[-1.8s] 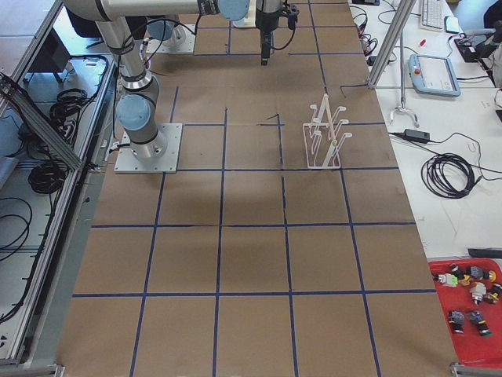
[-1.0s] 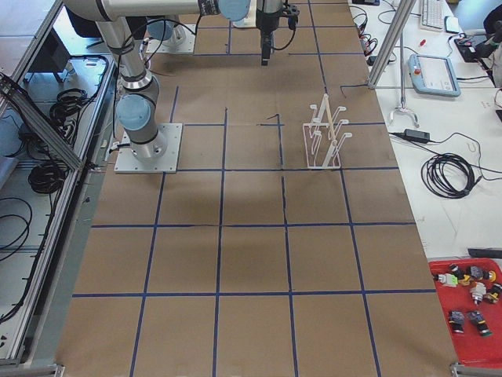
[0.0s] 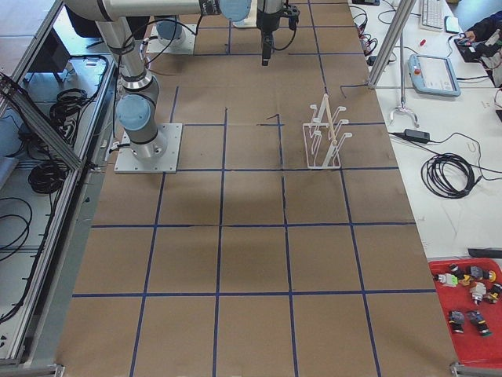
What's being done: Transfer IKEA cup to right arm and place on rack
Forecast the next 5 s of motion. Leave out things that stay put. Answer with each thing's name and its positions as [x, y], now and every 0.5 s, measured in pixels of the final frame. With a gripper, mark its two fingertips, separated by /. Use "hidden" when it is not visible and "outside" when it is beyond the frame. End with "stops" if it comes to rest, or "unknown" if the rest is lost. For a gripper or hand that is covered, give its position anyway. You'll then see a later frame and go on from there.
robot's left gripper: outside outside outside [262, 4]/[264, 12] [261, 7]/[262, 16] [263, 8]/[264, 16] [264, 10]/[264, 19] [264, 11]/[265, 20] [264, 16]/[265, 19] [266, 13]/[266, 13] outside
robot's right gripper: [264, 49]/[265, 65] [264, 50]/[265, 65] [268, 49]/[268, 65] [280, 47]/[280, 65] [290, 40]/[284, 60] [290, 35]/[281, 56] [282, 33]/[273, 54] [275, 30]/[265, 50] [273, 26]/[266, 47] stops

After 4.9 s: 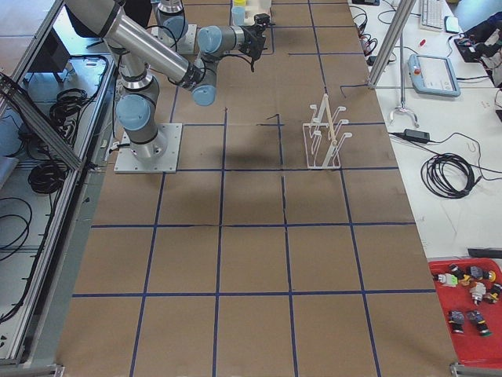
white cup: [264, 8] hidden hidden hidden hidden [306, 1] [294, 15] [287, 22] [285, 24] stops
robot's left gripper: outside outside outside outside outside outside [283, 19]/[282, 19] [278, 25]/[277, 25] stops
robot's right gripper: [274, 25]/[267, 47] [276, 27]/[269, 48] [276, 28]/[268, 49] [276, 29]/[268, 50] [276, 29]/[268, 50] [276, 29]/[268, 50] [277, 35]/[268, 55] [277, 33]/[266, 52] [277, 27]/[266, 46] [281, 22]/[270, 42] [285, 21]/[274, 40]

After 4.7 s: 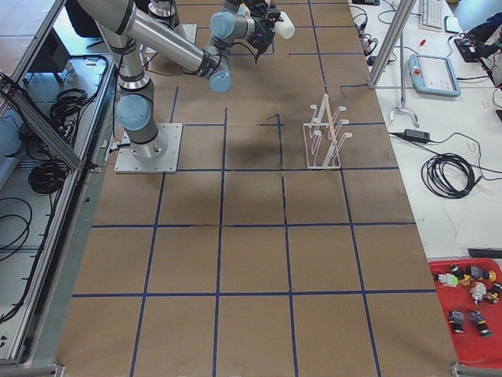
white cup: [284, 25] [284, 26] [285, 27] [285, 28] [285, 29] [285, 29] [285, 29] [285, 30] [293, 34] [304, 39] [316, 45]
robot's left gripper: [275, 27]/[275, 27] [275, 27]/[275, 27] [275, 27]/[275, 27] [275, 27]/[275, 27] [275, 27]/[275, 27] [275, 27]/[275, 27] [276, 27]/[275, 27] [278, 25]/[273, 27] [283, 20]/[267, 25] [290, 9]/[276, 13] [303, 2]/[295, 7]
robot's right gripper: [282, 22]/[272, 41] [287, 21]/[276, 40] [291, 22]/[280, 41] [293, 22]/[282, 41] [293, 22]/[282, 41] [293, 22]/[282, 40] [292, 24]/[284, 38] [292, 24]/[284, 38] [292, 24]/[285, 38] [301, 27]/[294, 41] [320, 36]/[316, 53]

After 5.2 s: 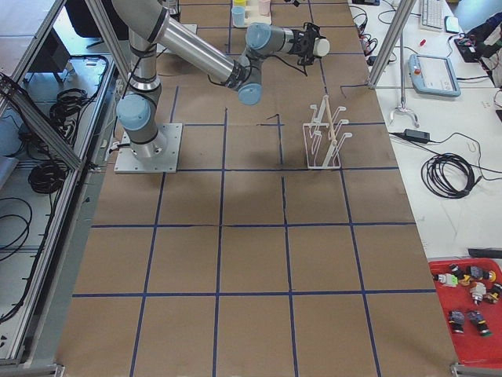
white cup: [319, 47] [327, 57] [336, 70] [345, 84] [352, 96] [348, 99] [344, 104] [339, 117] stops
robot's left gripper: [306, 1]/[300, 7] [309, 0]/[307, 7] outside/[295, 4] outside outside outside outside outside outside/[235, 0] [237, 2]/[237, 10] [239, 8]/[239, 16]
robot's right gripper: [324, 40]/[320, 57] [334, 56]/[335, 71] [350, 70]/[353, 83] [358, 83]/[362, 96] [356, 87]/[360, 100] [351, 92]/[354, 104] [348, 93]/[352, 106] [347, 89]/[352, 107] [348, 77]/[353, 95] [340, 52]/[345, 70] [323, 35]/[324, 57]

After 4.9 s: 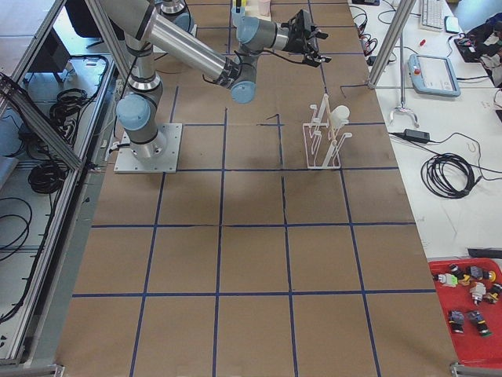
light blue cup: [238, 16] [238, 16] [238, 15] [238, 15] [242, 10] [247, 3] hidden hidden hidden hidden [307, 2]
robot's left gripper: [238, 7]/[239, 14] [237, 13]/[237, 20] [237, 14]/[237, 22] [239, 16]/[239, 20] [244, 11]/[244, 11] outside outside outside outside outside [294, 3]/[294, 3]
robot's right gripper: [328, 38]/[330, 60] [312, 30]/[311, 54] [301, 33]/[294, 56] [295, 27]/[288, 48] stops

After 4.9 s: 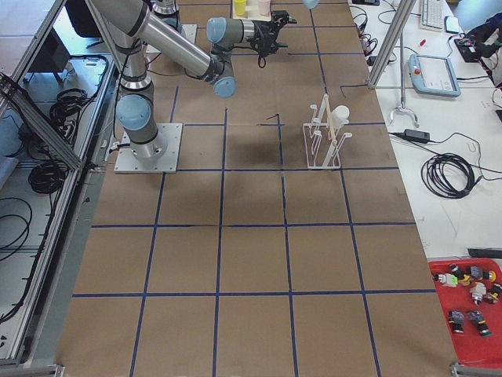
light blue cup: [310, 1] [301, 6] [293, 12] [285, 17] stops
robot's left gripper: outside [285, 11]/[284, 11] [279, 15]/[279, 15] stops
robot's right gripper: [296, 24]/[288, 45] [296, 26]/[286, 46] [293, 24]/[283, 42] [290, 22]/[279, 40] [290, 21]/[278, 38] [290, 17]/[277, 34] [292, 14]/[279, 30] [293, 15]/[280, 31] stops

